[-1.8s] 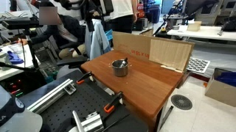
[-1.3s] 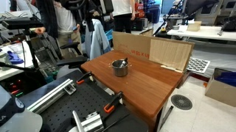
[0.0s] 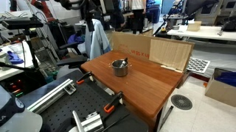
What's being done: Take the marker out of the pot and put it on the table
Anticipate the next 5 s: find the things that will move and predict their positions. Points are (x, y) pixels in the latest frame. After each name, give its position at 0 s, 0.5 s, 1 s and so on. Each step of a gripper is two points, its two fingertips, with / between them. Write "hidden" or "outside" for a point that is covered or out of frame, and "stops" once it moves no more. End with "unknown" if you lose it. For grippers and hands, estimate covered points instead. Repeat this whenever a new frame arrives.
white marker with black cap: (122, 65) (122, 65) (122, 65) (122, 65) (122, 65) (122, 65) (122, 65) (122, 65) (121, 65) (121, 62) (121, 52)
gripper: (107, 30)/(93, 31) (107, 33)/(93, 34) (106, 43)/(93, 39) (115, 51)/(103, 46) (122, 57)/(111, 52) (126, 60)/(117, 56) (128, 63)/(119, 59) (128, 61)/(123, 59) (126, 60)/(124, 59) (127, 58)/(125, 58) (130, 46)/(128, 46)

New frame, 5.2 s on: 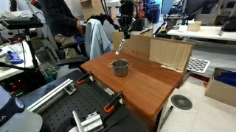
white marker with black cap: (121, 46) (107, 49) (101, 59) (102, 62) (105, 64) (107, 65) stops
gripper: (129, 39)/(127, 38) (114, 43)/(113, 43) (107, 54)/(105, 54) (109, 60)/(107, 60) (110, 60)/(108, 60) (113, 62)/(111, 61) (116, 61)/(109, 60) (117, 60)/(108, 59) (117, 53)/(108, 52) (113, 40)/(104, 39) (112, 40)/(103, 39)

